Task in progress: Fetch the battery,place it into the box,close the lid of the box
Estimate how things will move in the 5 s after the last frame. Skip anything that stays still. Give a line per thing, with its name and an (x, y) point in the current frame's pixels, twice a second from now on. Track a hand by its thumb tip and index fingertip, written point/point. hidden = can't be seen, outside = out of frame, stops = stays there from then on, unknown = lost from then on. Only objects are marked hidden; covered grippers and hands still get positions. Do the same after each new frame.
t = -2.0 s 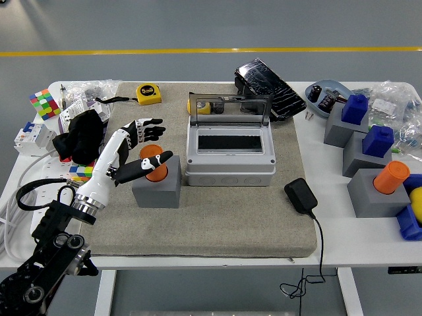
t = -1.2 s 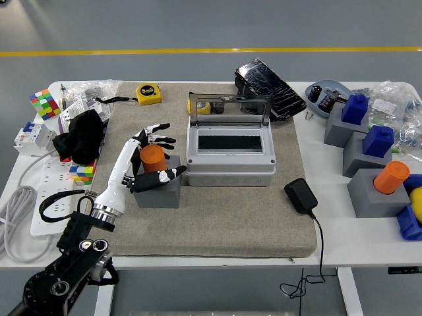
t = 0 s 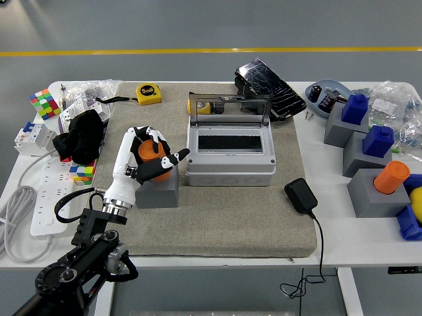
orange cylindrical battery: (155, 161) (207, 137) (224, 137) (212, 134) (211, 144) (211, 144) (211, 144) (211, 144) (229, 144) (235, 147) (235, 149)
black and white robot hand: (189, 151)/(156, 151) (247, 156)/(217, 141) (254, 161)/(243, 140) (242, 155)/(235, 133) (260, 158)/(262, 118) (284, 155)/(285, 107) (254, 147)/(249, 112) (214, 160)/(208, 130) (251, 170)/(245, 140) (285, 149)/(280, 113) (266, 125)/(260, 82)

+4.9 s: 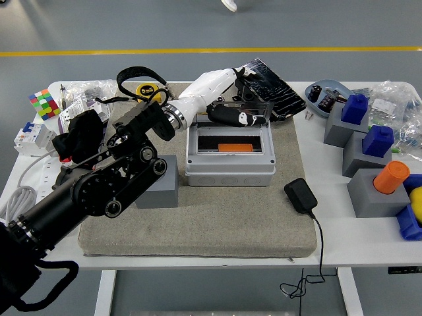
transparent hinged box lid: (231, 113) (231, 117) (233, 140) stops
black and white robot hand: (265, 120)/(260, 76) (269, 142)/(260, 103) (269, 170)/(262, 136) (270, 140)/(262, 105) (203, 99)/(198, 70) (121, 85)/(119, 67) (105, 93)/(101, 79) (99, 93)/(96, 78) (104, 95)/(101, 79) (109, 96)/(105, 79) (109, 95)/(105, 78)

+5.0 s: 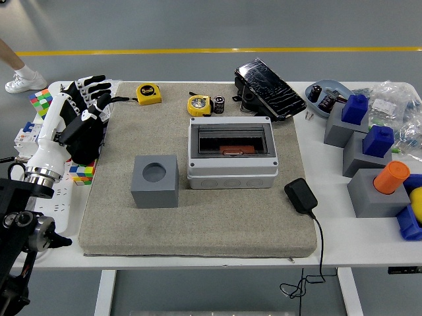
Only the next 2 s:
black and white robot hand: (109, 95)/(105, 78) (111, 95)/(107, 77) (121, 105)/(117, 86) (124, 121)/(119, 103) (126, 142)/(121, 125)

